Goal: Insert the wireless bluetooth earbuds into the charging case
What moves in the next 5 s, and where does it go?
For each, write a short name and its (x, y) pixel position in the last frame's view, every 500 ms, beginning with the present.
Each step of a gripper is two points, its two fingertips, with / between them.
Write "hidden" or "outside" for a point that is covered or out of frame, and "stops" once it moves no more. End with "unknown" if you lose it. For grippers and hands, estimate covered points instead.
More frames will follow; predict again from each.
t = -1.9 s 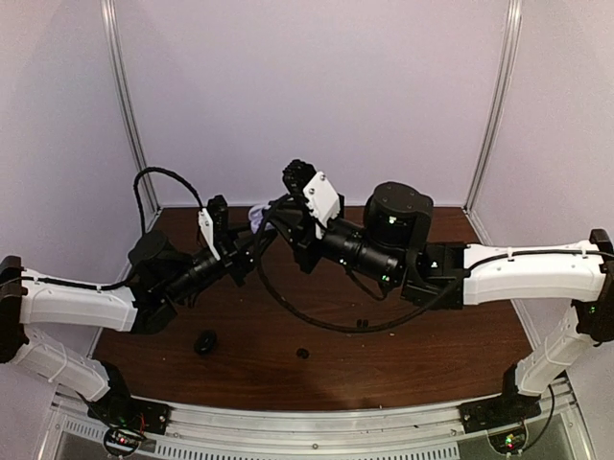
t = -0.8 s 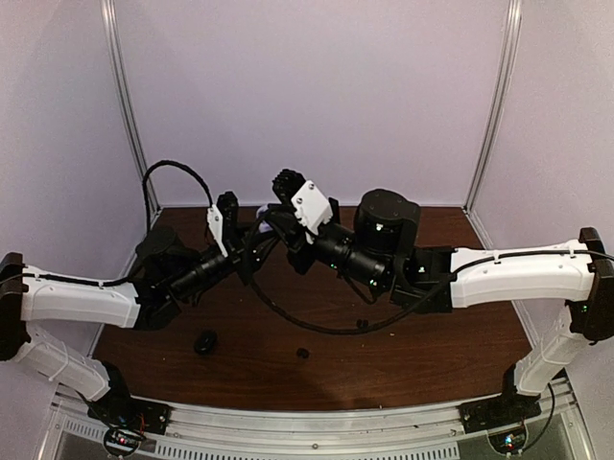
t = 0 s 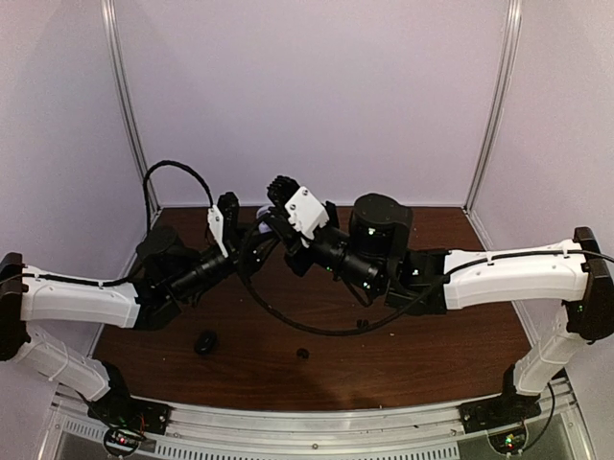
purple earbud charging case: (269, 219) (269, 219) (269, 219) (270, 219) (278, 226) (297, 243) (299, 247) (301, 248) (304, 251) stops
robot's left gripper: (277, 226)/(282, 232) (276, 226)/(282, 232) (276, 226)/(281, 232) (276, 225)/(281, 231) (283, 233)/(288, 240) (302, 251)/(303, 260) (306, 258)/(306, 267) (306, 258)/(307, 267) (307, 259)/(309, 268) (311, 264)/(312, 273) (312, 262)/(313, 271)
robot's right gripper: (265, 217)/(269, 212) (267, 217)/(271, 212) (264, 224)/(270, 218) (260, 230)/(276, 212) (280, 216)/(305, 179) (300, 259)/(313, 218) (299, 264)/(314, 227) (295, 262)/(312, 228) (292, 262)/(308, 228) (296, 263)/(310, 227) (300, 265)/(314, 230)

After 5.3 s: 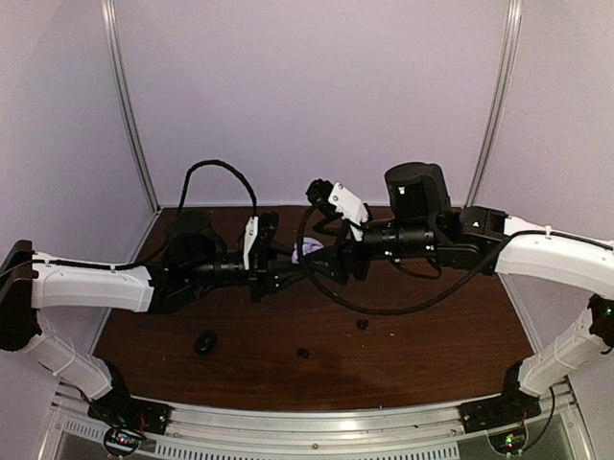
robot's right gripper: (301, 259)/(315, 228) (296, 258)/(311, 229) (297, 257)/(311, 231) (297, 259)/(310, 234) (301, 257)/(312, 228) (304, 252)/(314, 223) (301, 253)/(313, 226) (301, 255)/(310, 227) (304, 260)/(309, 230) (305, 261)/(307, 236) (300, 263)/(302, 242)

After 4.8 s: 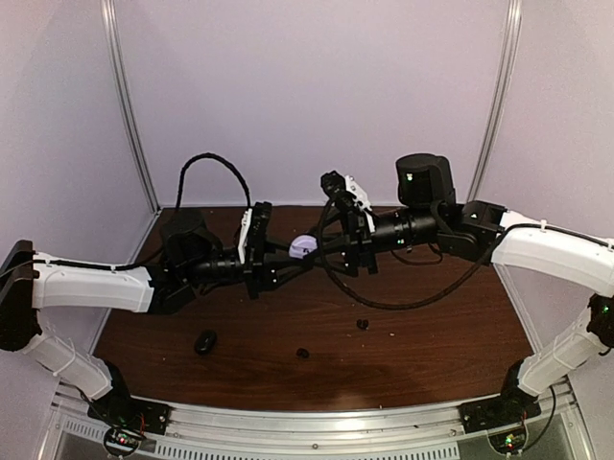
purple earbud charging case: (304, 248) (301, 249) (295, 241) (292, 228) (297, 236) (305, 242) (308, 244) (310, 244) (309, 271) (306, 354) (319, 376)
robot's left gripper: (310, 254)/(311, 262) (305, 255)/(306, 262) (303, 252)/(303, 257) (299, 236)/(299, 240) (305, 247)/(304, 251) (312, 255)/(311, 259) (316, 258)/(315, 261) (318, 255)/(317, 259) (318, 253)/(316, 259) (318, 255)/(318, 256) (284, 248)/(289, 254)
robot's right gripper: (304, 261)/(305, 239) (296, 266)/(300, 244) (298, 279)/(307, 242) (327, 281)/(341, 233) (311, 273)/(326, 227) (306, 269)/(320, 228) (305, 268)/(317, 233) (308, 263)/(318, 234) (309, 262)/(318, 236) (309, 266)/(317, 242) (333, 259)/(349, 231)

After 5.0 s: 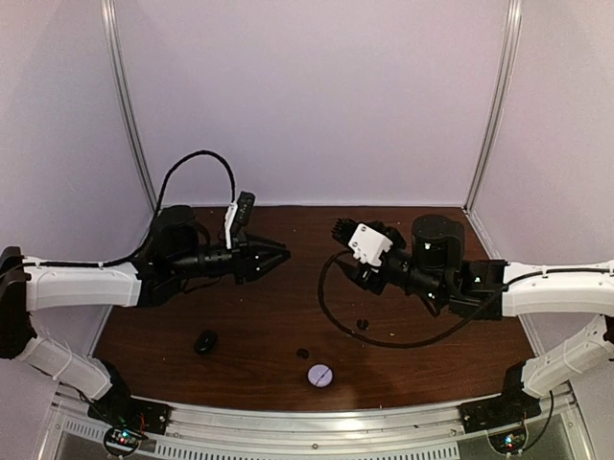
purple earbud charging case: (319, 376) (321, 375) (321, 375) (321, 375) (321, 375) (321, 375) (317, 348) (311, 307) hidden hidden (240, 262)
robot's left gripper: (284, 248)/(289, 254) (265, 284)/(275, 293) (217, 313)/(235, 316) (295, 334)/(302, 357) (333, 351)/(329, 378) (328, 368)/(321, 394) (330, 364)/(324, 384) (285, 267)/(295, 280) (238, 260)/(252, 263) (225, 255)/(253, 261) (198, 238)/(229, 238)
robot's right gripper: (333, 259)/(349, 231) (352, 259)/(369, 239) (350, 274)/(365, 257) (365, 264)/(379, 251) (374, 254)/(388, 242) (375, 255)/(389, 242) (376, 254)/(390, 242) (379, 252)/(393, 240) (380, 252)/(394, 240) (379, 252)/(396, 237) (394, 218)/(423, 204)

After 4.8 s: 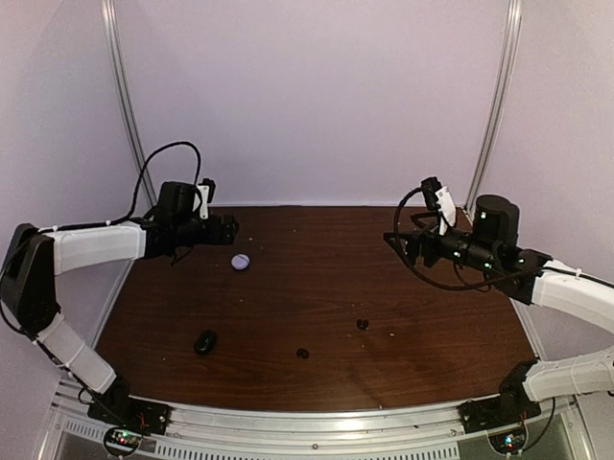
black earbud charging case: (205, 342) (205, 342) (205, 342) (206, 342) (223, 337) (271, 319) (298, 306) (315, 298) stops
robot's left gripper: (206, 226)/(237, 227) (195, 296)/(224, 295) (188, 342)/(213, 341) (197, 345)/(213, 345) (215, 338)/(228, 343) (260, 317)/(270, 328) (302, 297)/(311, 314) (304, 293)/(313, 310) (304, 291)/(314, 309) (283, 275)/(304, 308) (283, 269)/(295, 287)
robot's right gripper: (385, 234)/(412, 217) (384, 231)/(411, 217) (375, 239)/(400, 226) (368, 247)/(390, 234) (364, 254)/(383, 242) (356, 268)/(366, 263) (338, 286)/(342, 284) (324, 300)/(326, 298) (320, 301)/(322, 300) (321, 301)/(322, 300) (324, 296)/(324, 293)

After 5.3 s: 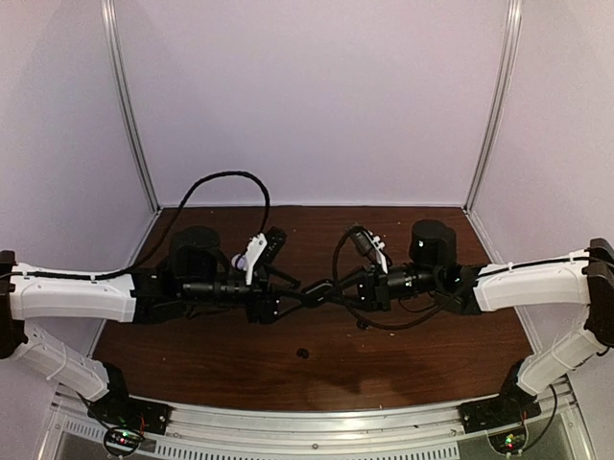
black earbud charging case: (318, 292) (317, 292) (316, 291) (317, 262) (319, 233) (315, 232) (313, 233) (312, 234) (312, 235) (313, 238) (312, 241)
robot's left gripper: (299, 284)/(308, 300) (303, 279)/(310, 291) (284, 268)/(292, 279) (268, 254)/(274, 271) (294, 246)/(298, 262) (307, 242)/(310, 254) (312, 242)/(314, 254) (315, 240)/(316, 251) stops
robot's right gripper: (325, 298)/(325, 294) (325, 298)/(324, 293) (326, 302)/(325, 297) (336, 244)/(334, 239) (328, 242)/(326, 238) (324, 243)/(321, 238) (320, 245)/(319, 239) (320, 246)/(318, 240) stops

